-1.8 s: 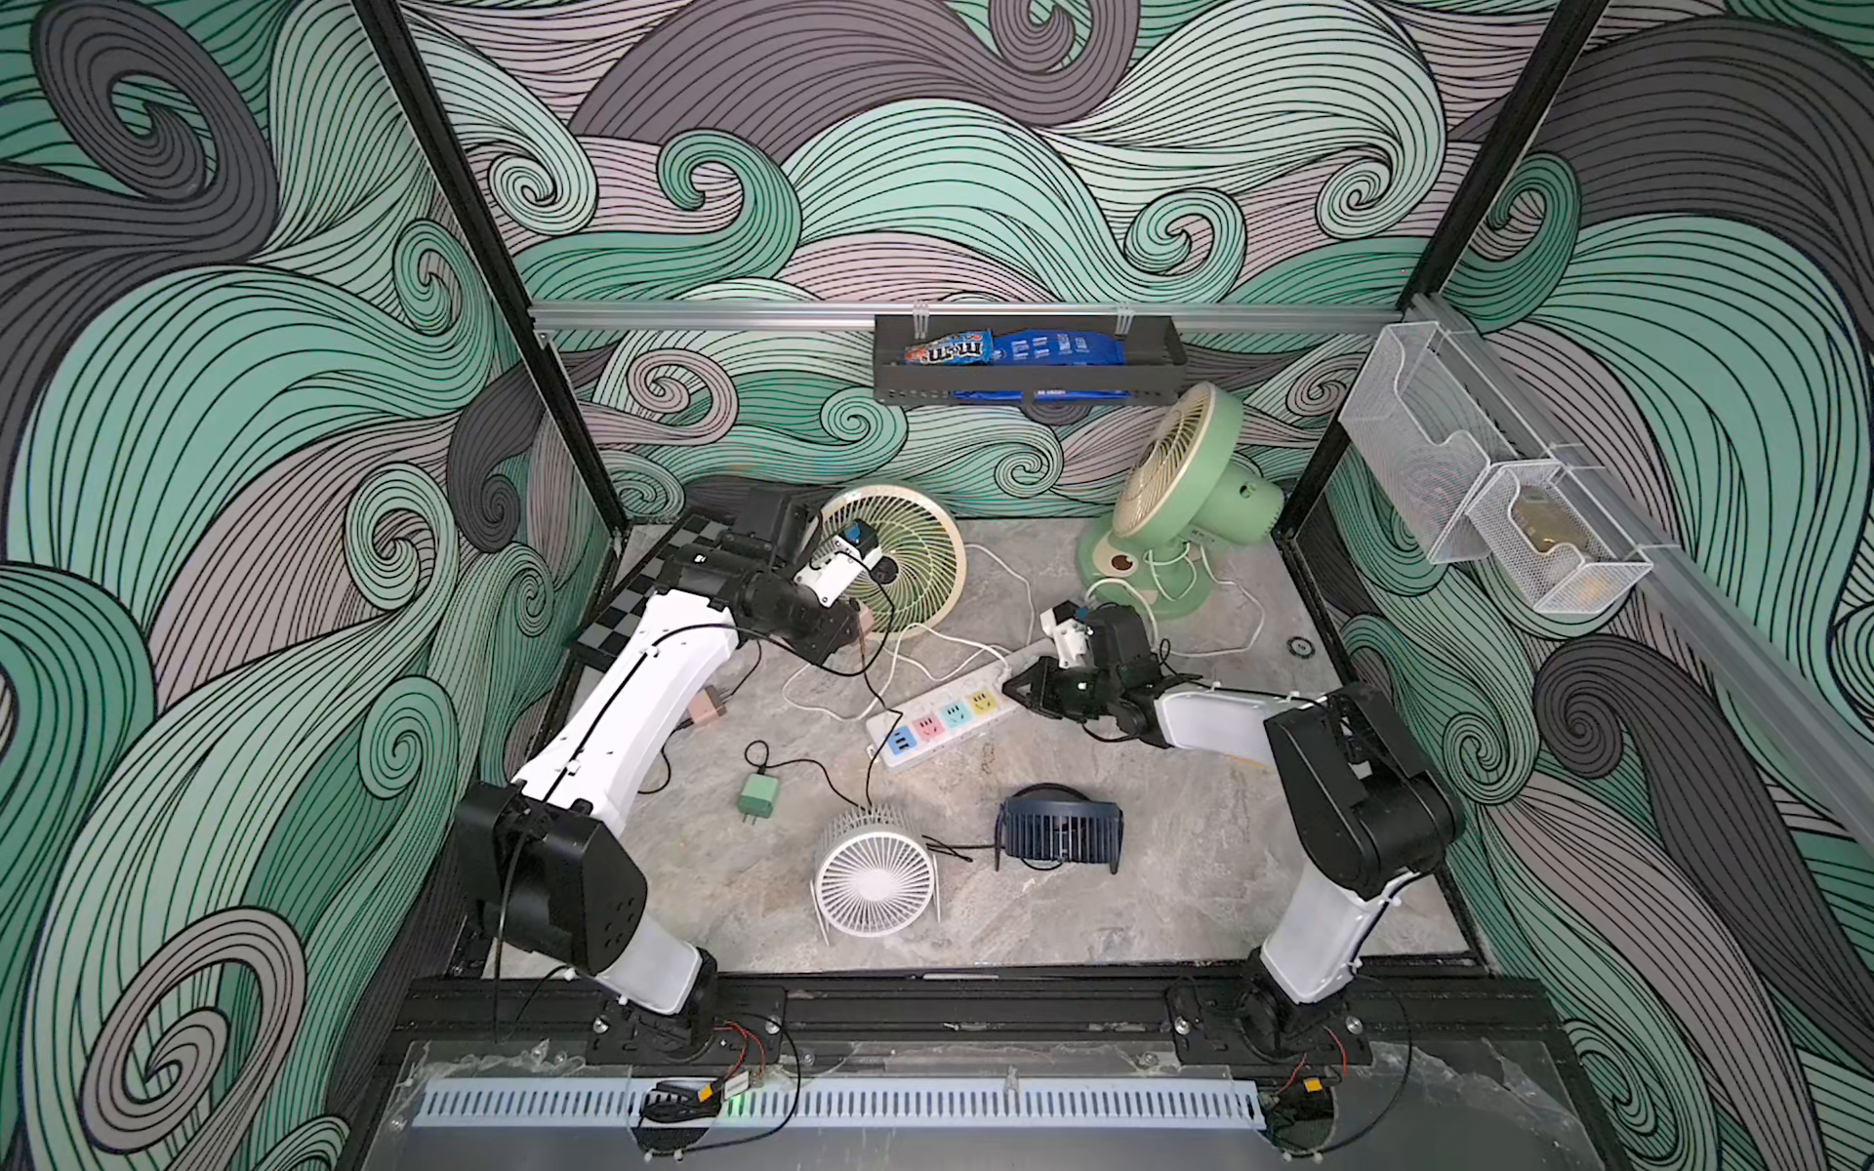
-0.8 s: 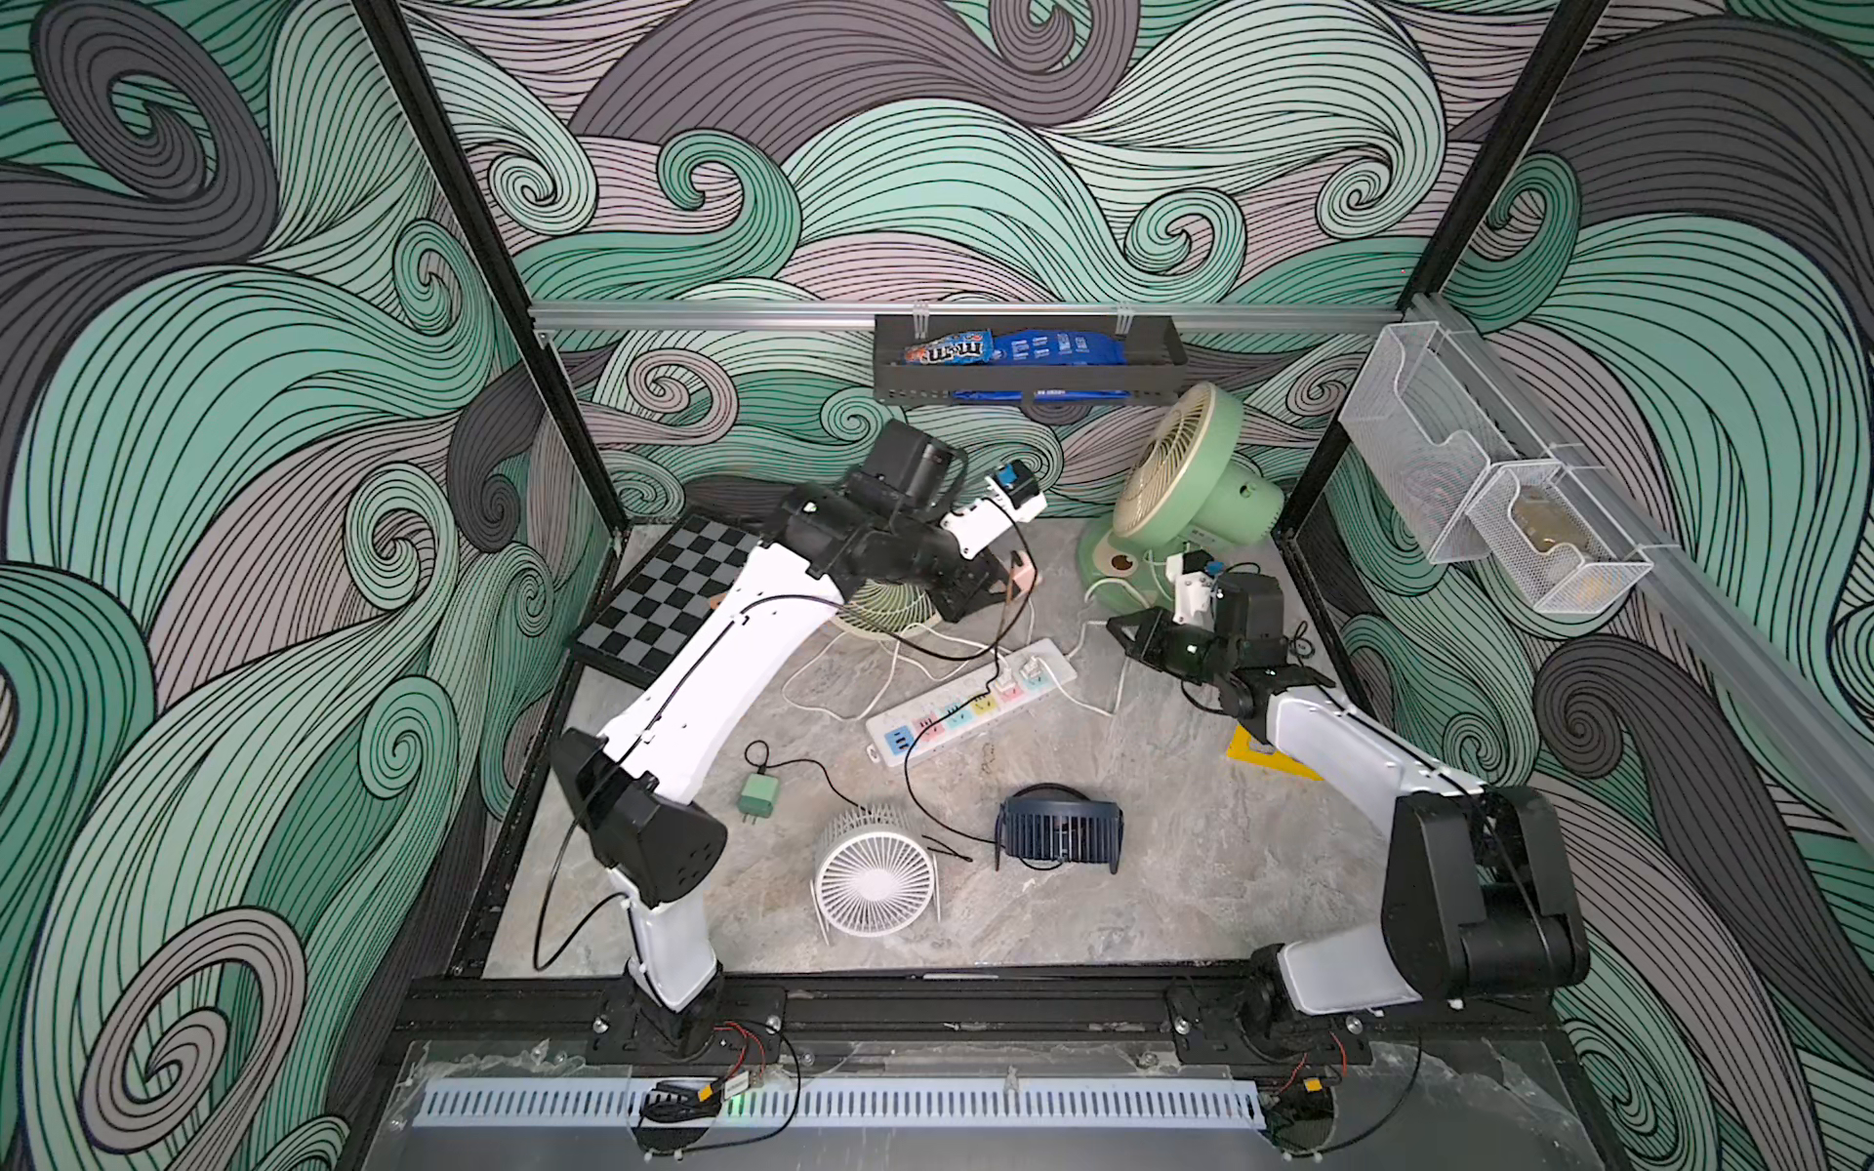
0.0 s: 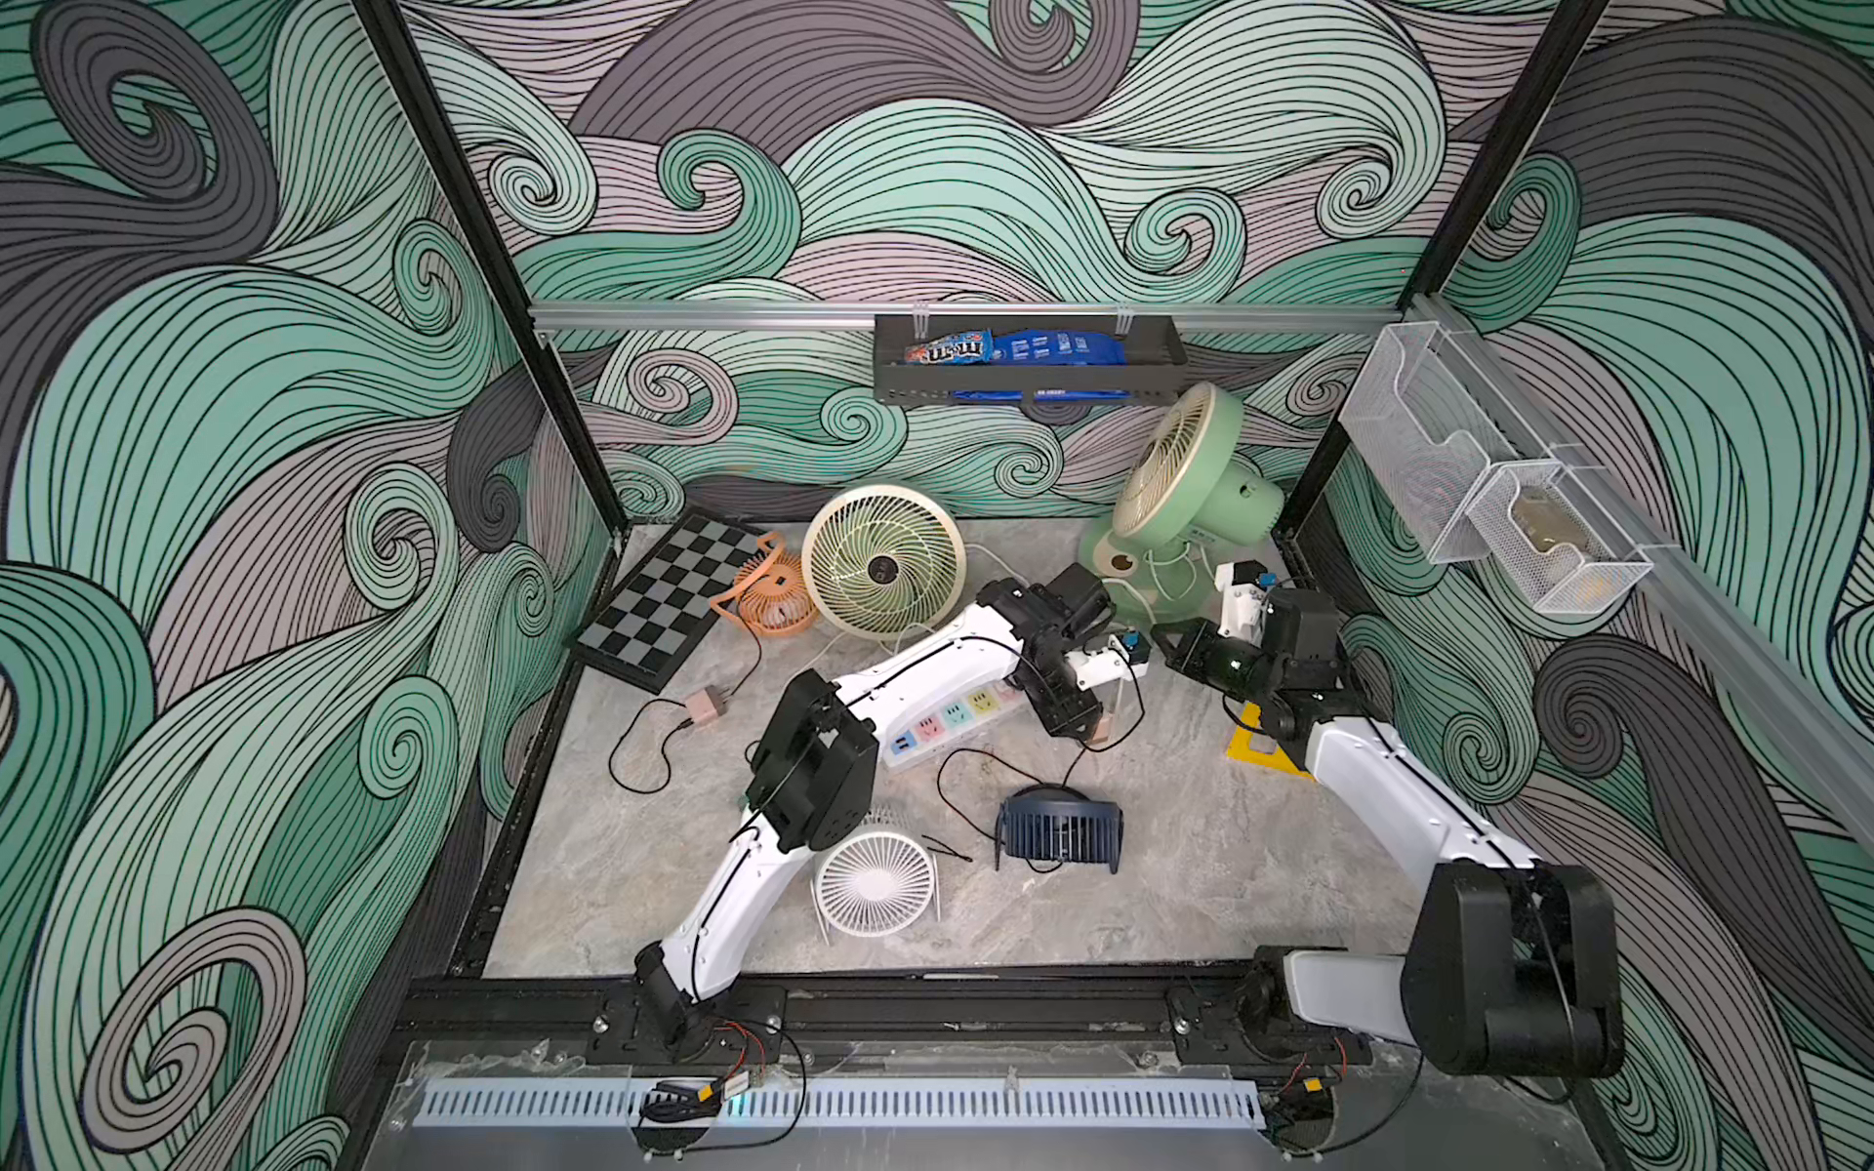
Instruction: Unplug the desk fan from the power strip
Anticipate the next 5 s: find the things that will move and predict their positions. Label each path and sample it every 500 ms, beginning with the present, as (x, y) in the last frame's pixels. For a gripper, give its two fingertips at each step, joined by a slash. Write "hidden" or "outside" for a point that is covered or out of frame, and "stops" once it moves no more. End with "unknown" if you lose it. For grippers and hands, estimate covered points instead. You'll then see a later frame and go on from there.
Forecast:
pink power adapter: (1101, 726) (1104, 747) (1108, 755) stops
left gripper: (1086, 738)/(1104, 720) (1081, 755)/(1107, 735) (1019, 714)/(1045, 694) (957, 673)/(984, 653) (968, 682)/(994, 662) (982, 693)/(1008, 673) (997, 697)/(1023, 676) stops
right gripper: (1151, 629)/(1157, 641) (1151, 629)/(1157, 641) (1105, 643)/(1110, 653) (1060, 656)/(1063, 665) (1032, 684)/(1038, 693) stops

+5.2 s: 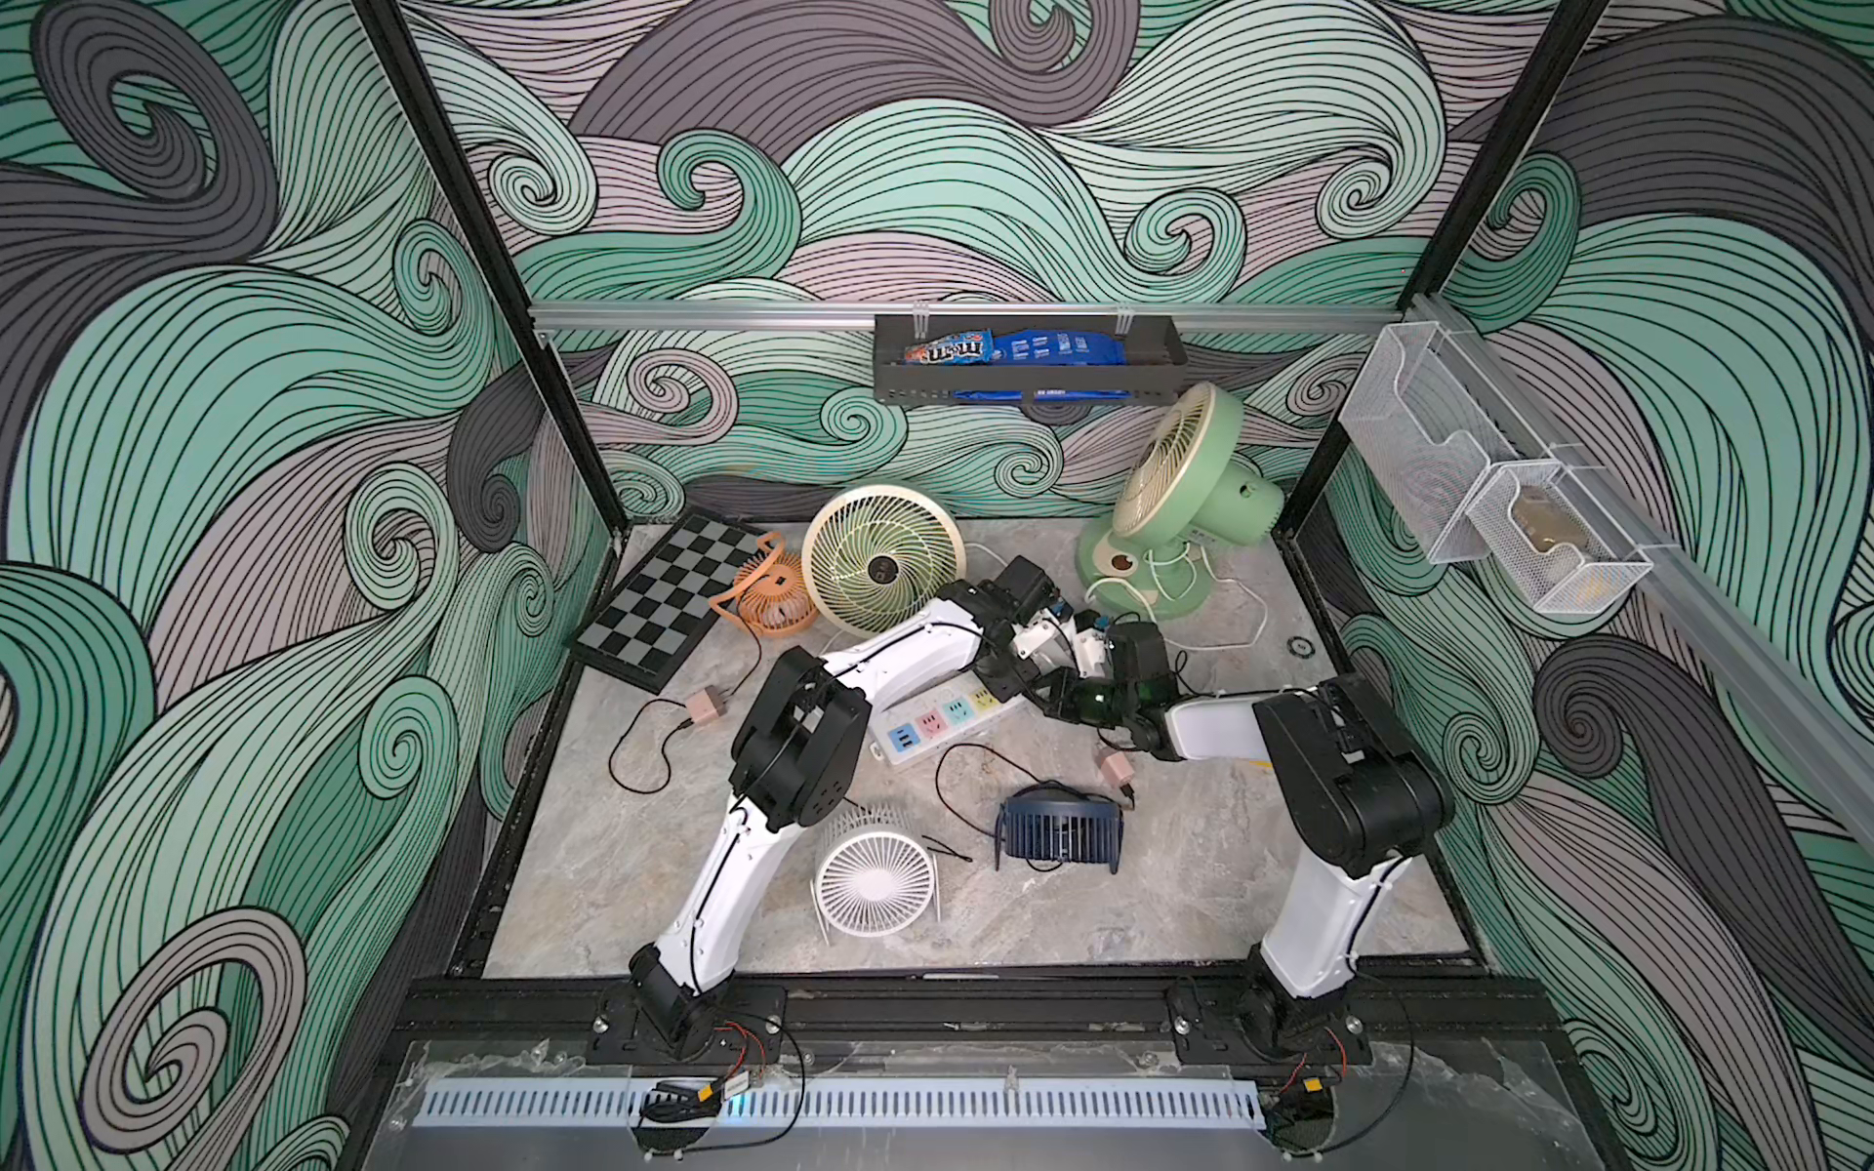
left gripper: (1007, 697)/(1028, 682) (1006, 698)/(1026, 684) (1001, 703)/(1019, 692) (999, 708)/(1016, 696) (996, 708)/(1014, 697) (998, 708)/(1015, 697) (997, 695)/(1015, 684) (995, 679)/(1013, 667) (938, 673)/(957, 658) (881, 666)/(901, 649) (890, 662)/(913, 643)
right gripper: (1025, 688)/(1031, 697) (1024, 687)/(1030, 696) (1021, 685)/(1027, 694) (1019, 685)/(1025, 694) (1019, 685)/(1025, 694) (1019, 685)/(1025, 694) (1016, 684)/(1022, 693) (1013, 682)/(1019, 691) (1030, 659)/(1036, 670) (1048, 637)/(1054, 648) (1055, 636)/(1061, 647)

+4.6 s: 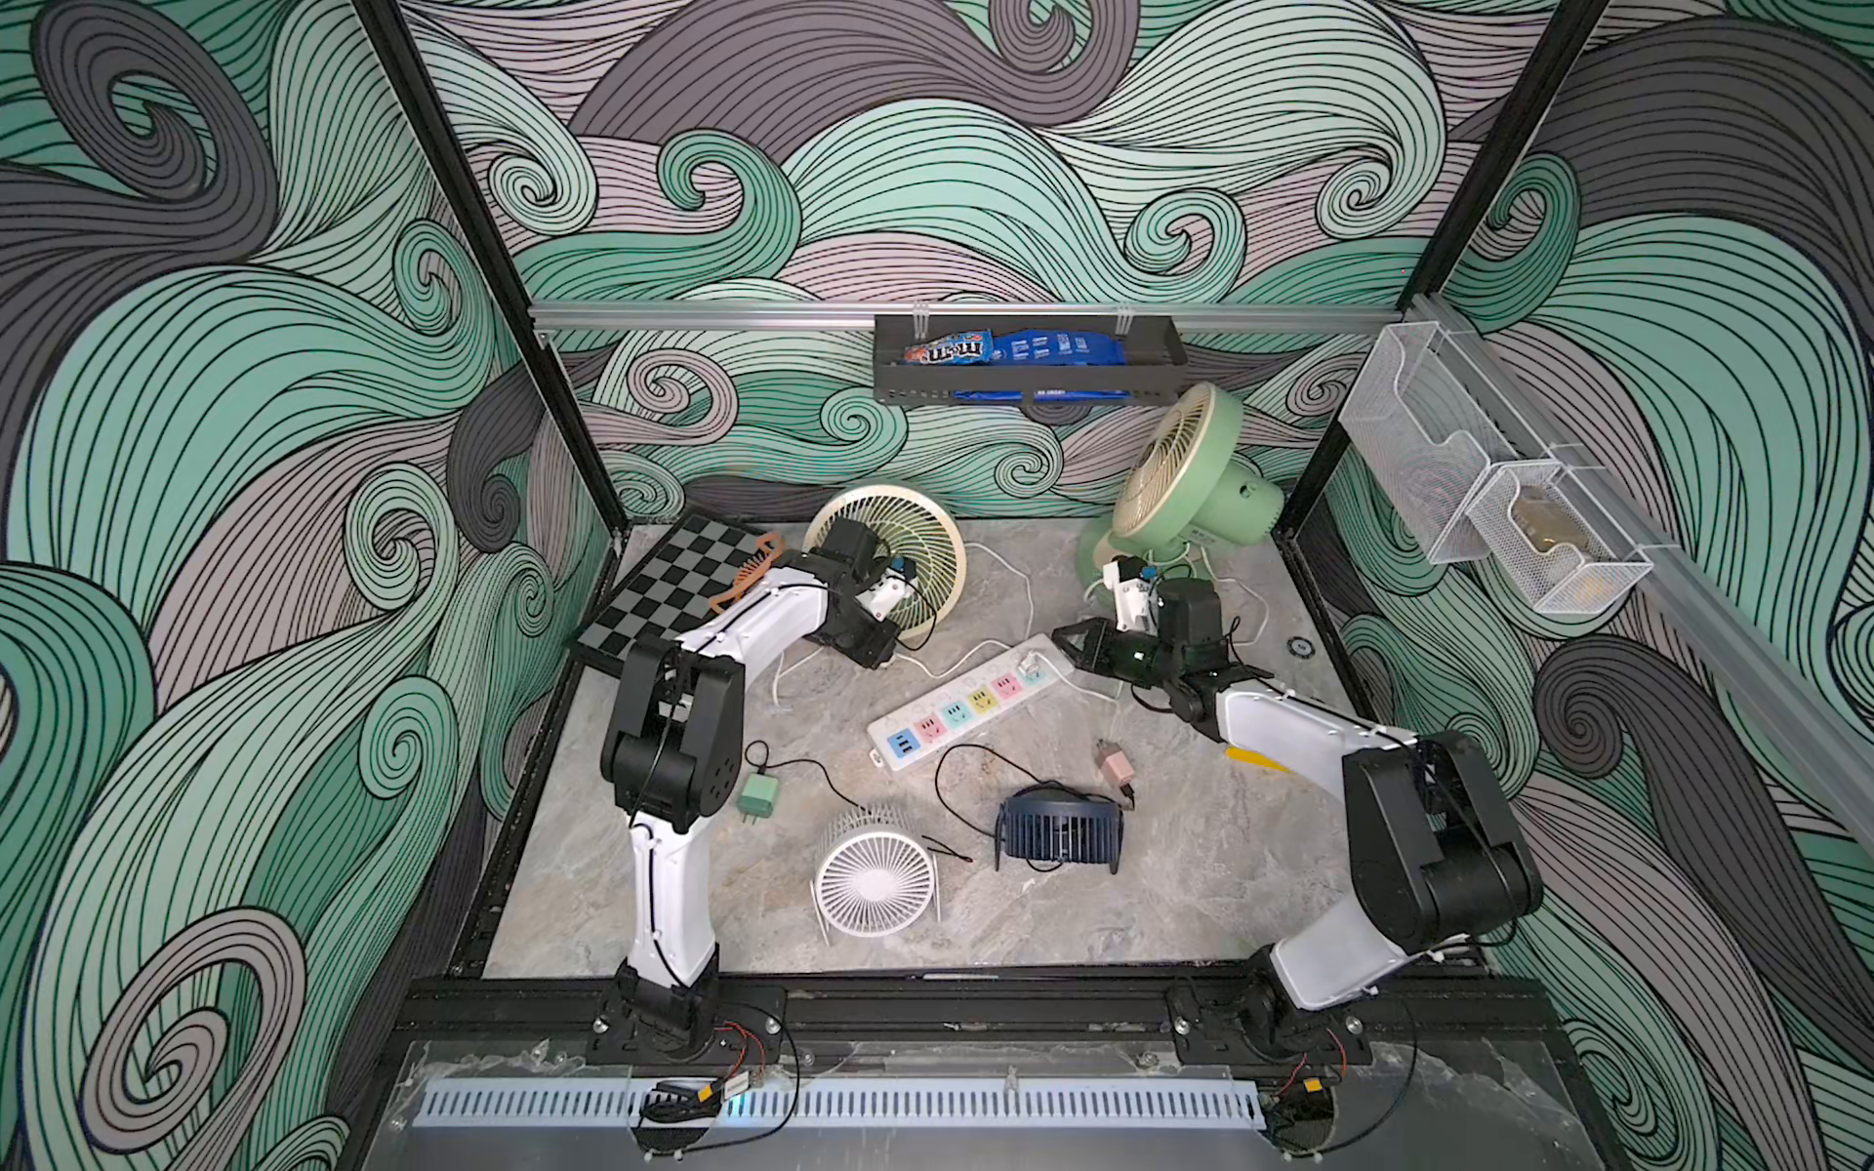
left gripper: (870, 665)/(890, 647) (896, 661)/(918, 642) (921, 658)/(947, 638) (924, 656)/(950, 636) (891, 656)/(915, 638) (873, 665)/(896, 644) (896, 670)/(917, 659) (914, 697)/(931, 685) (964, 676)/(979, 665) (992, 675)/(1008, 665) (1003, 682)/(1027, 664)

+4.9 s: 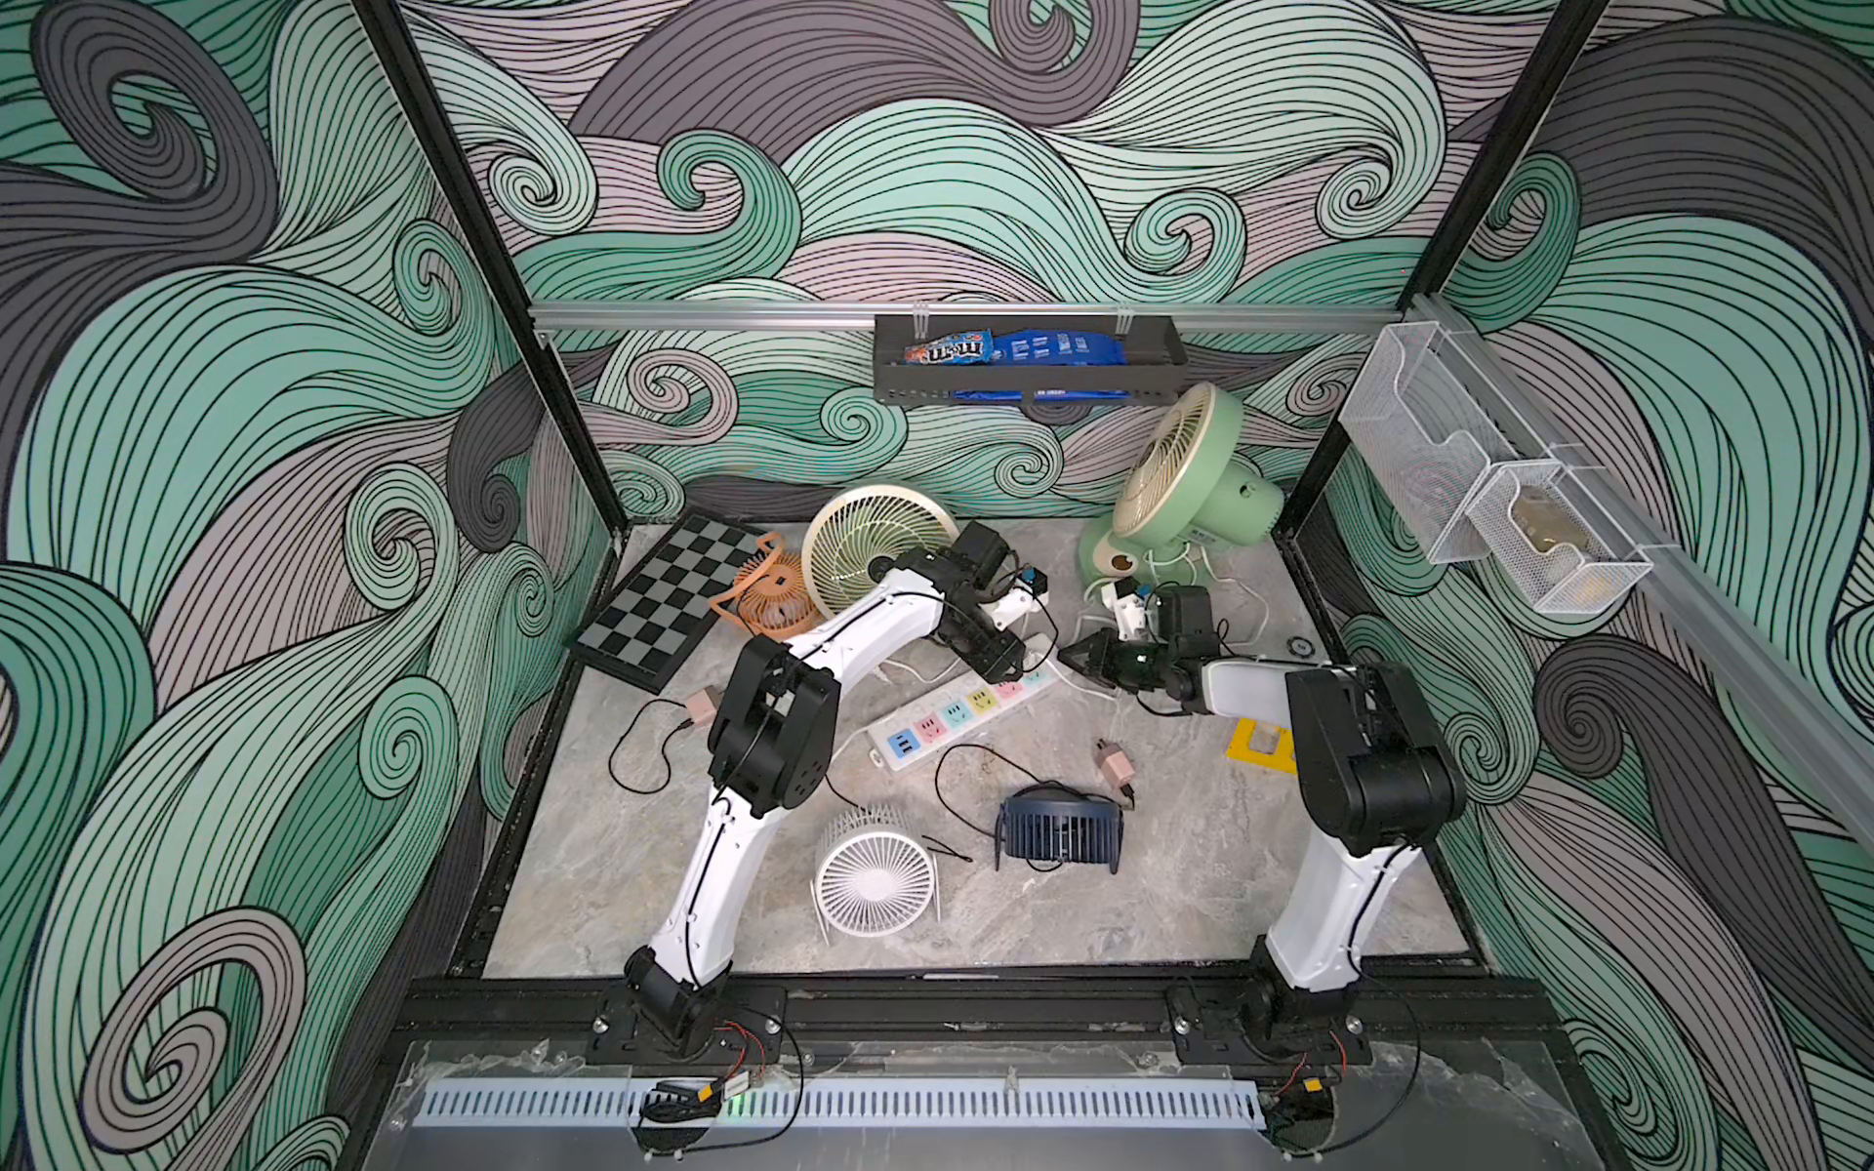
left gripper: (1001, 682)/(1025, 665) (1010, 681)/(1033, 663) (1018, 680)/(1042, 662) (1019, 685)/(1045, 667) (1021, 691)/(1045, 674) (1020, 689)/(1043, 674) (1021, 686)/(1043, 671) (1022, 680)/(1043, 666) (1038, 660)/(1058, 646) (1061, 650)/(1082, 635) (1097, 694)/(1117, 677)
right gripper: (1057, 650)/(1063, 659) (1057, 654)/(1063, 662) (1057, 657)/(1063, 666) (1057, 659)/(1063, 667) (1057, 661)/(1063, 670) (1055, 659)/(1061, 668) (1052, 656)/(1058, 665) (1051, 656)/(1057, 665) (1089, 613)/(1095, 624) (1134, 575)/(1140, 588) (1164, 598)/(1172, 616)

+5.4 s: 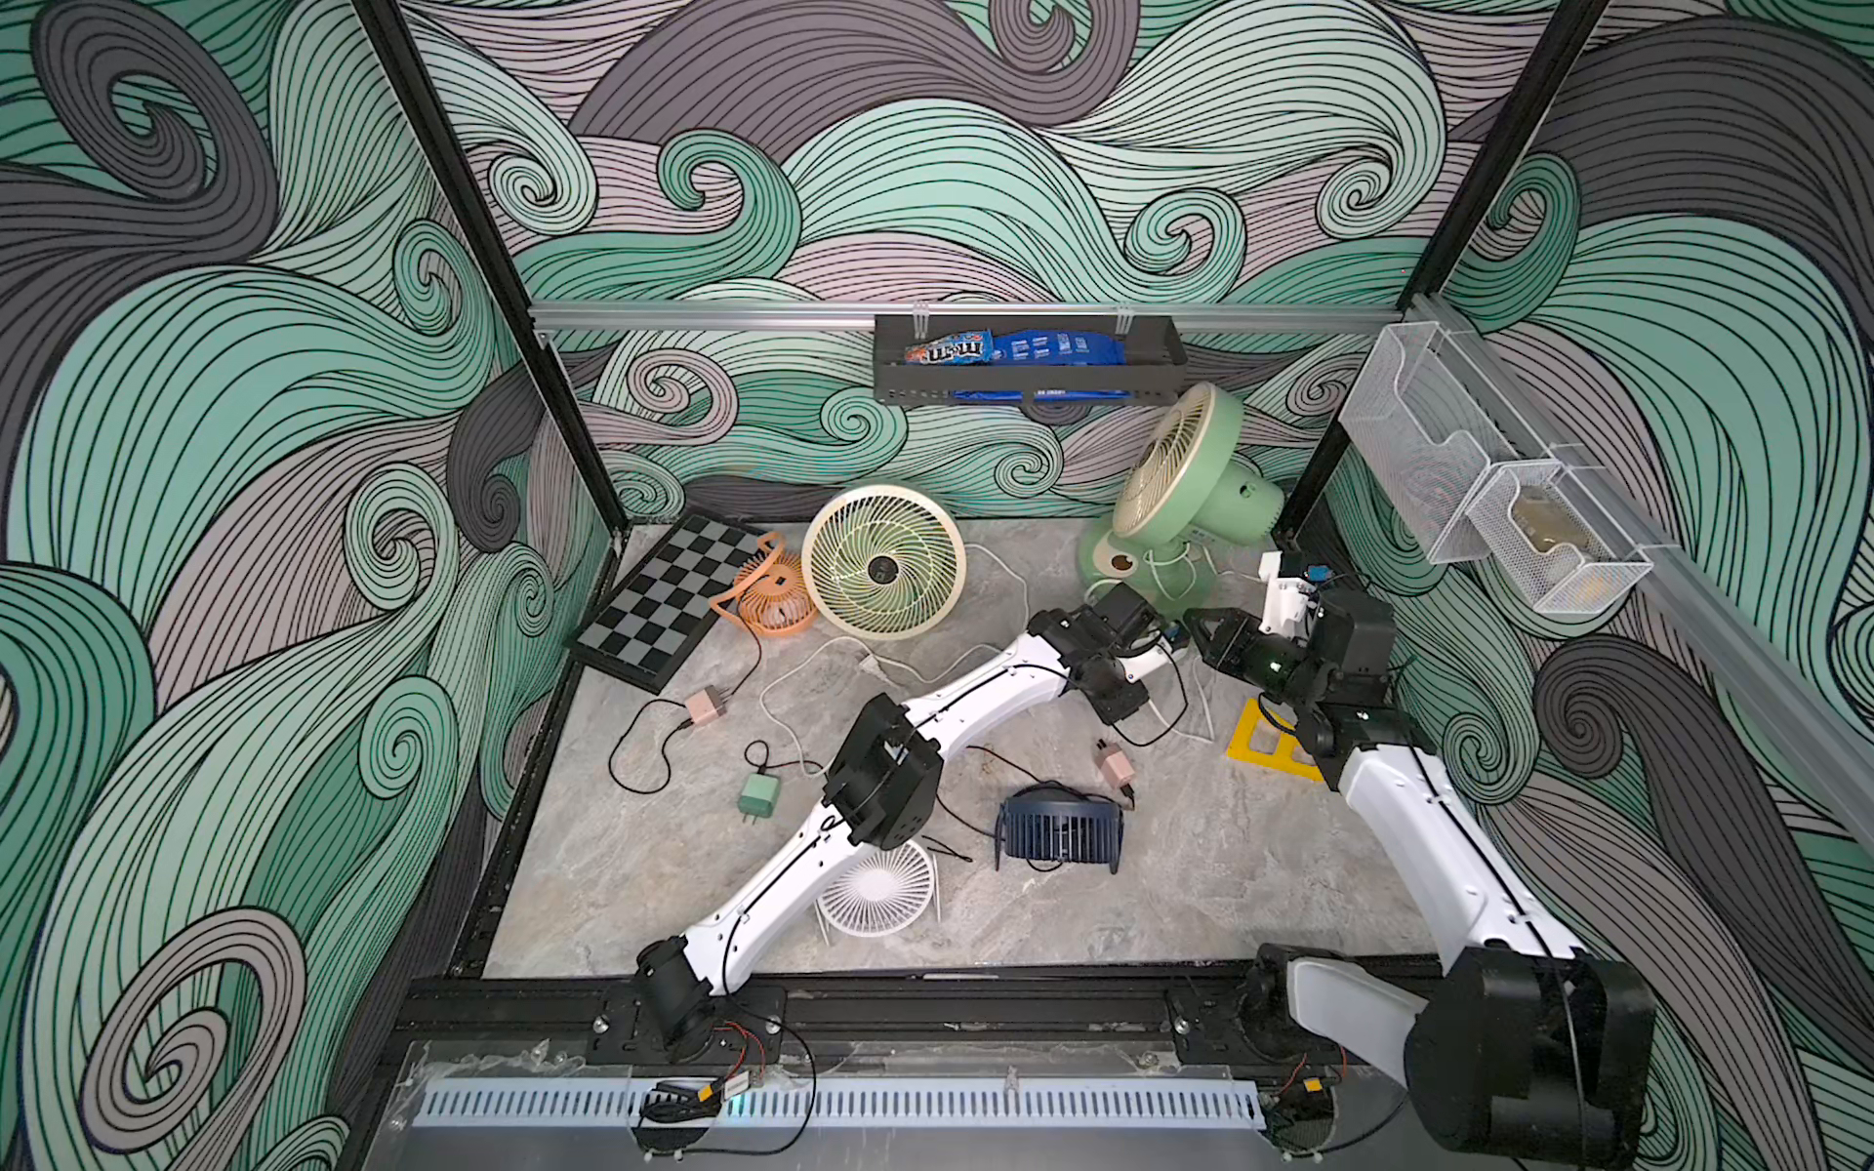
left gripper: (1116, 720)/(1145, 700) (1085, 680)/(1116, 654) (1037, 635)/(1072, 603) (849, 650)/(867, 600) (761, 752)/(761, 708) (760, 744)/(758, 694) (759, 735)/(754, 679) stops
right gripper: (1183, 612)/(1195, 638) (1196, 604)/(1206, 640) (1206, 597)/(1215, 644) (1189, 629)/(1195, 682) (1139, 673)/(1145, 732) (1138, 668)/(1141, 729) (1137, 664)/(1137, 727) (1143, 676)/(1142, 742) (1158, 676)/(1151, 742) (1165, 654)/(1154, 718) (1160, 656)/(1151, 720)

